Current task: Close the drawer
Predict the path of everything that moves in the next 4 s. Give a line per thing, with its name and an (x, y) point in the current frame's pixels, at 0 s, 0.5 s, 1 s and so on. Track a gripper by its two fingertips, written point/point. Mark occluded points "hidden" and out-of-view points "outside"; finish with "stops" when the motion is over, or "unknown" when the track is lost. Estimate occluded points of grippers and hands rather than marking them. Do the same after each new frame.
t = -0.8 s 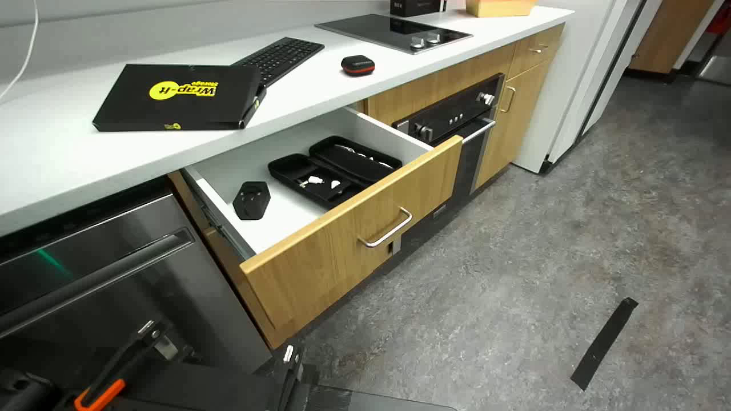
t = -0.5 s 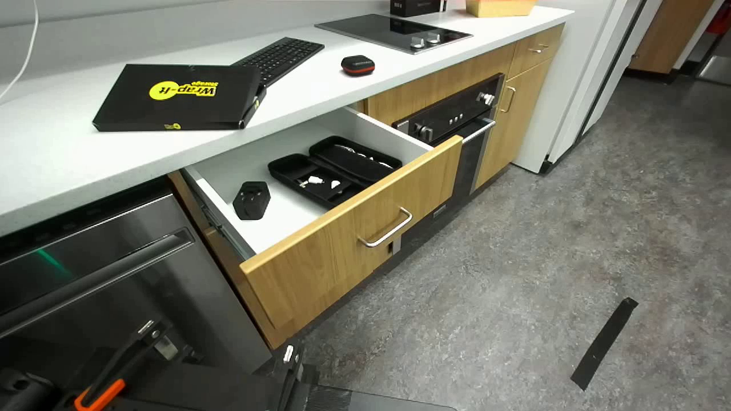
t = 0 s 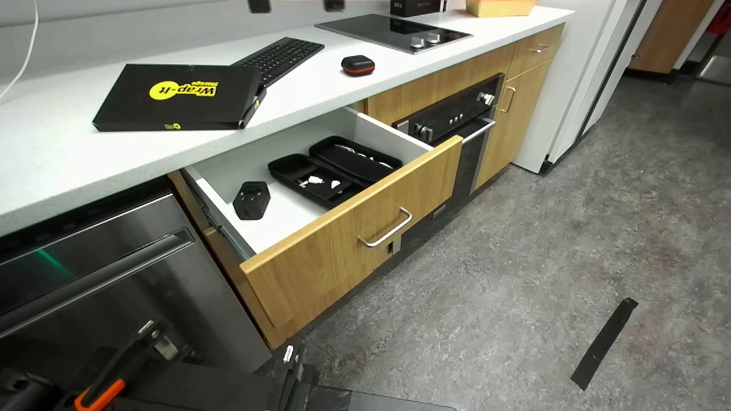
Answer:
wooden drawer with metal handle: (329, 205) (329, 205) (329, 205) (329, 205) (329, 205) (316, 195) (303, 185) (292, 177) (281, 169)
black zippered accessory case: (335, 171) (335, 171) (335, 171) (335, 171) (335, 171) (323, 163) (310, 154) (299, 146) (288, 139)
black hexagonal device: (251, 200) (251, 200) (251, 200) (251, 200) (251, 200) (242, 190) (232, 181) (225, 173) (217, 165)
black two-finger gripper: (260, 11)/(335, 9) (317, 58)/(387, 62) (373, 104)/(438, 115) (419, 161)/(476, 182) (430, 206)/(472, 233) (411, 206)/(447, 231) (393, 197)/(428, 221) (380, 189)/(413, 211) (367, 180)/(398, 201)

